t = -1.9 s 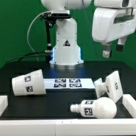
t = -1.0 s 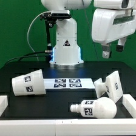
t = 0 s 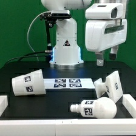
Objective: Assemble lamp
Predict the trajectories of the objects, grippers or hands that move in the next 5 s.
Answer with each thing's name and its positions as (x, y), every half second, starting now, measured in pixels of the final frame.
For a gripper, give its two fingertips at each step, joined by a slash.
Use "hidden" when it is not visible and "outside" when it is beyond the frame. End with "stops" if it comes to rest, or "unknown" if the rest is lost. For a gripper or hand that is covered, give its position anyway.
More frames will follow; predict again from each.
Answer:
gripper: (103, 64)/(112, 60) (99, 65)/(108, 61) (97, 69)/(106, 64) (99, 77)/(106, 69) (98, 78)/(106, 70) (98, 98)/(105, 87) (99, 110)/(106, 98) (96, 114)/(103, 104) (97, 113)/(102, 104) (85, 102)/(90, 98) (87, 100)/(87, 100)

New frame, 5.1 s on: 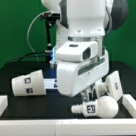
white lamp bulb: (97, 108) (97, 109) (97, 110) (97, 109) (97, 107) (93, 102) (79, 73) (78, 72) (76, 65) (77, 69) (80, 75)
gripper: (88, 100)/(88, 100) (87, 100)/(88, 99) (87, 105)/(93, 97) (87, 118)/(94, 107) (90, 118)/(95, 110) (86, 111)/(91, 106) (70, 81)/(78, 79) (68, 77)/(77, 76) (67, 71)/(77, 70) (67, 76)/(77, 76) (71, 81)/(81, 81)

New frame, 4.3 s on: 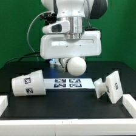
white lamp bulb: (76, 66) (79, 72) (82, 79) (85, 84) stops
gripper: (67, 72)/(77, 71) (71, 81)/(81, 80) (72, 82)/(82, 82) (78, 86)/(88, 86) (77, 87)/(86, 86) (73, 88)/(90, 86) (72, 87)/(91, 86) (72, 75)/(91, 73) (77, 69)/(97, 66) (77, 69)/(98, 67) (84, 65)/(102, 66)

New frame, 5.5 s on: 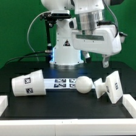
gripper: (90, 63)/(104, 66) (103, 63)/(105, 70) (110, 62)/(106, 69) (114, 65)/(109, 74) (114, 66)/(110, 74) (112, 68)/(103, 72) (108, 75)/(100, 79) (108, 84)/(101, 90) (110, 89)/(103, 96) (108, 91)/(105, 94) (106, 91)/(104, 94)

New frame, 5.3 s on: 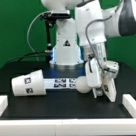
white square lamp base: (105, 86) (106, 82) (104, 75) (100, 73) (98, 74) (98, 78) (95, 81) (94, 84) (92, 93) (92, 94) (93, 96)
gripper: (102, 91)/(101, 94) (102, 88)/(105, 91) (100, 85)/(106, 86) (94, 80)/(104, 79) (93, 82)/(103, 81) (93, 87)/(104, 86) (90, 89)/(100, 88) (89, 92)/(99, 92) (86, 101)/(96, 101) (84, 102)/(98, 101) (79, 97)/(103, 97)

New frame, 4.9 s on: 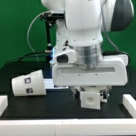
white square lamp base: (93, 96) (93, 96) (92, 96) (92, 96) (92, 96) (92, 96) (92, 96) (93, 93) (99, 83) (103, 89) (108, 92)
gripper: (79, 99)/(103, 98) (75, 94)/(100, 94) (74, 94)/(99, 96) (76, 96)/(100, 99) (77, 98)/(100, 103) (77, 99)/(100, 104) (79, 100)/(97, 103) (79, 99)/(97, 102) (86, 83)/(106, 84) (88, 87)/(110, 87) (94, 79)/(119, 77)

